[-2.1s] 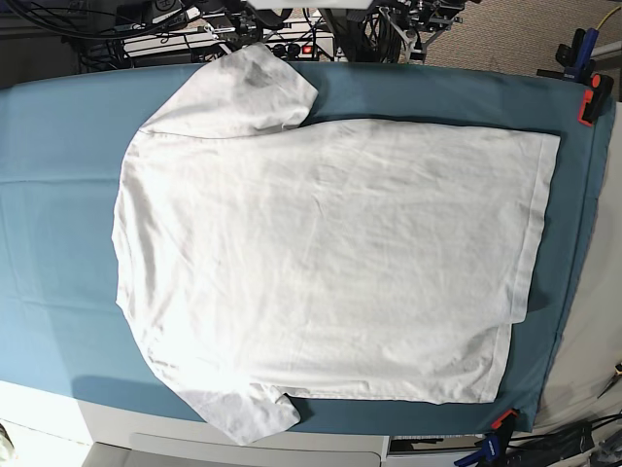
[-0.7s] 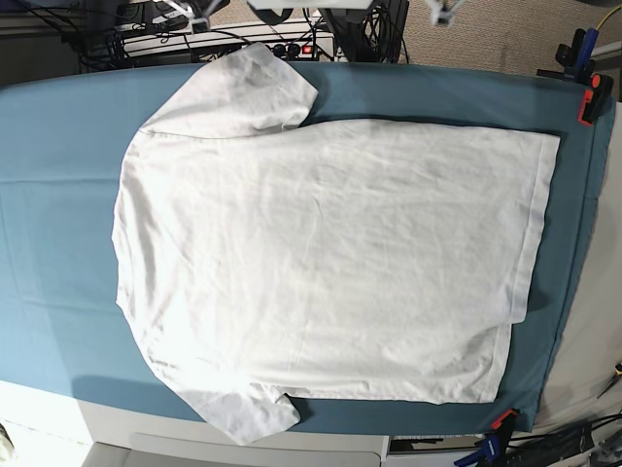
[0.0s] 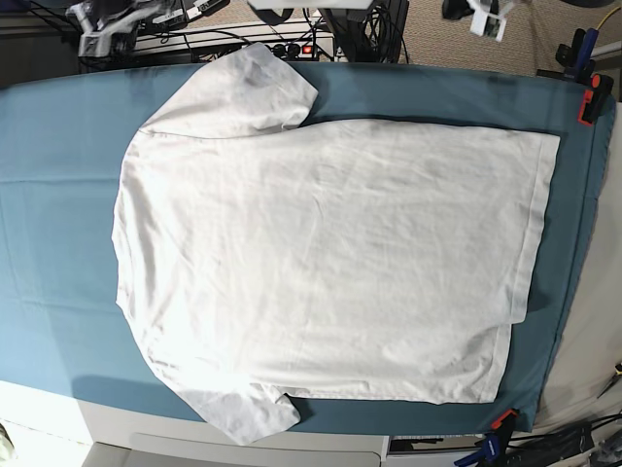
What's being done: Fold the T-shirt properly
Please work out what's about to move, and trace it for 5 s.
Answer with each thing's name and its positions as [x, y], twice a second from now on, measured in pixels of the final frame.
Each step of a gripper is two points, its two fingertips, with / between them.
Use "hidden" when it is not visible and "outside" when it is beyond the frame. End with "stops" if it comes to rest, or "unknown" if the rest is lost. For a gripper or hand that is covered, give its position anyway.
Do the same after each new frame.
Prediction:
white T-shirt: [317, 249] [317, 249] [317, 249] [317, 249] [317, 249] [317, 249] [317, 249] [318, 248] [315, 234] [311, 217] [307, 200]
robot's left gripper: [448, 22]/[447, 22] [411, 40]/[411, 40] [426, 40]/[412, 30] [450, 71]/[431, 60] [549, 160]/[533, 159] [570, 155]/[561, 159] [556, 149]/[547, 152] [541, 148]/[539, 148] [558, 113]/[556, 113] [541, 67]/[538, 66] [539, 74]/[536, 74]
robot's right gripper: [134, 42]/[134, 42] [173, 92]/[173, 92] [172, 82]/[169, 74] [214, 88]/[213, 87] [216, 85]/[215, 84] [216, 85]/[215, 84] [217, 84]/[217, 84] [219, 83]/[219, 82] [166, 50]/[165, 50] [148, 14]/[148, 13] [155, 19]/[154, 19]

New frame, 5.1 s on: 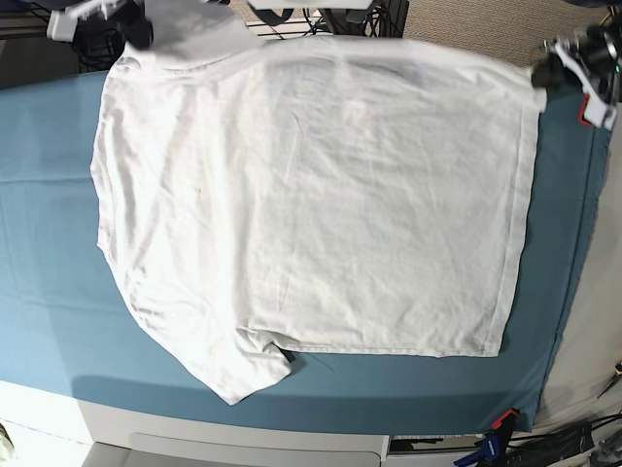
white T-shirt: [306, 197] [304, 215] [302, 233] [302, 241] [303, 246] [304, 250] stops
robot's left gripper: [542, 92]/[539, 91] [510, 151]/[507, 150] [532, 187]/[528, 186] [540, 187]/[537, 186] [541, 187]/[537, 186] [547, 193]/[544, 192] [567, 186]/[539, 178] [583, 157]/[558, 153] [570, 145]/[548, 143] [567, 146]/[547, 145] [556, 150]/[534, 146]
robot's right gripper: [154, 38]/[153, 38] [173, 148]/[172, 148] [164, 170]/[163, 170] [167, 195]/[166, 195] [172, 214]/[172, 214] [168, 225]/[167, 225] [160, 206]/[141, 199] [107, 120]/[95, 108] [142, 143]/[130, 132] [148, 137]/[147, 136] [148, 138]/[147, 136]

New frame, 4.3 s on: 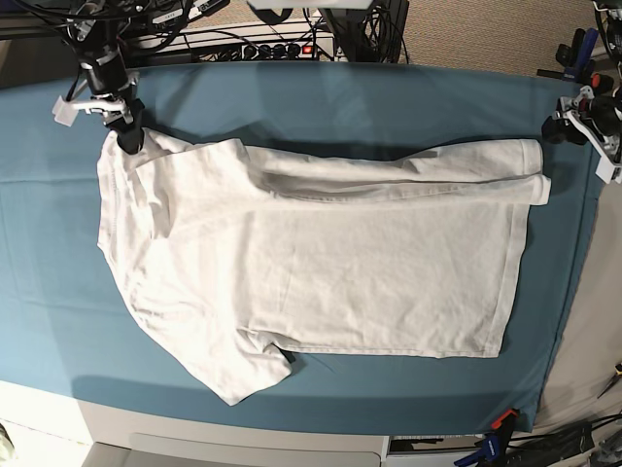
white T-shirt: [304, 254] [304, 254] [304, 254] [304, 246] [302, 226] [301, 205] [300, 196] stops
robot's left gripper: [570, 144]/[548, 142] [573, 158]/[551, 155] [541, 162]/[520, 157] [515, 158]/[512, 158] [518, 141]/[515, 140] [522, 117]/[518, 116] [533, 108]/[530, 106] [552, 110]/[534, 104] [600, 175]/[579, 166] [568, 290]/[549, 287] [511, 297]/[495, 303]
robot's right gripper: [147, 144]/[141, 133] [148, 137]/[147, 136] [148, 138]/[147, 136] [149, 138]/[147, 136] [139, 115]/[137, 114] [113, 89]/[111, 88] [113, 75]/[111, 74] [92, 80]/[83, 73] [31, 128]/[19, 122] [146, 295]/[129, 293] [200, 328]/[184, 328]

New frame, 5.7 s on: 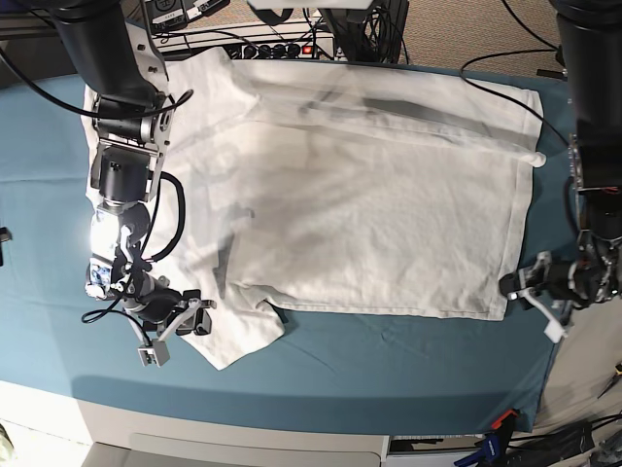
white T-shirt: [299, 194] [299, 194] [299, 194] [300, 192] [301, 189] [303, 186] [302, 177] [301, 165] [300, 152] stops
robot's left gripper: [516, 291]/[500, 296] [487, 299]/[486, 299] [485, 302]/[484, 303] [485, 302]/[484, 303] [483, 304]/[482, 304] [490, 284]/[489, 285] [516, 242]/[515, 243] [515, 221]/[514, 221] [523, 215]/[523, 215] [523, 202]/[521, 203] [564, 224]/[555, 222]
robot's right gripper: [211, 320]/[195, 321] [209, 300]/[193, 302] [107, 284]/[91, 271] [153, 270]/[134, 261] [144, 265]/[142, 264] [140, 248]/[138, 248] [122, 207]/[119, 207] [110, 174]/[108, 174] [113, 165]/[110, 165] [113, 161]/[111, 161] [77, 213]/[61, 210]

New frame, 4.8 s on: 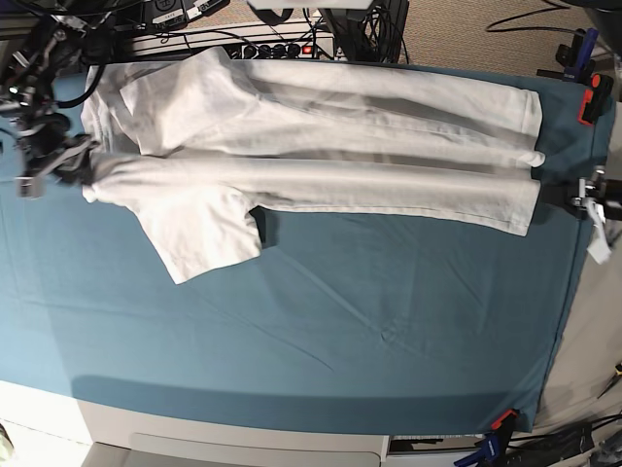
white T-shirt: [299, 149] [299, 149] [301, 148] [306, 141] [308, 138] [308, 137] [308, 137] [308, 137] [304, 137] [298, 137] [287, 136]
robot's left gripper: [554, 205]/[545, 206] [554, 230]/[545, 227] [554, 229]/[544, 226] [554, 230]/[544, 227] [554, 229]/[544, 226] [592, 207]/[582, 205] [530, 186]/[521, 186] [518, 188]/[510, 188] [513, 185]/[511, 185] [463, 201]/[461, 200] [434, 175]/[433, 172]
robot's right gripper: [92, 178]/[76, 177] [133, 252]/[120, 247] [197, 245]/[196, 245] [240, 166]/[239, 167] [262, 93]/[238, 111] [234, 145]/[205, 153] [186, 167]/[157, 167] [181, 166]/[151, 166] [147, 179]/[120, 172] [75, 160]/[54, 147] [72, 159]/[51, 147]

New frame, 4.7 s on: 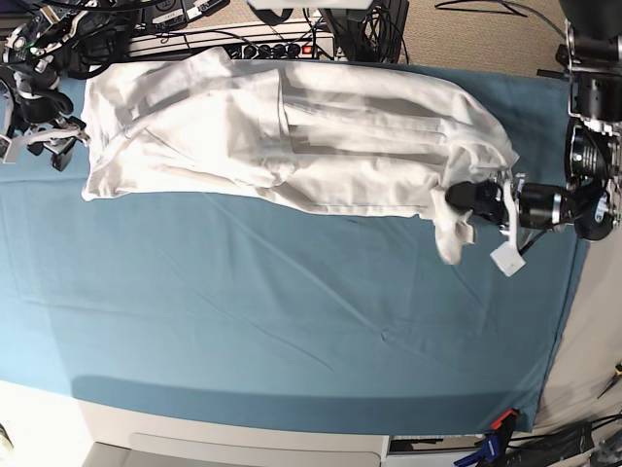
white T-shirt: [295, 137] [281, 135] [266, 134] [255, 133] [244, 132] stops
robot's left gripper: [450, 204]/[448, 202] [427, 173]/[425, 170] [346, 163]/[344, 159] [287, 158]/[285, 154] [265, 164]/[263, 160] [282, 197]/[273, 178] [390, 187]/[390, 186] [371, 176]/[371, 175] [312, 136]/[312, 136] [269, 83]/[269, 82] [343, 156]/[343, 155]
robot's right gripper: [71, 159]/[50, 146] [78, 162]/[57, 150] [106, 170]/[82, 161] stops

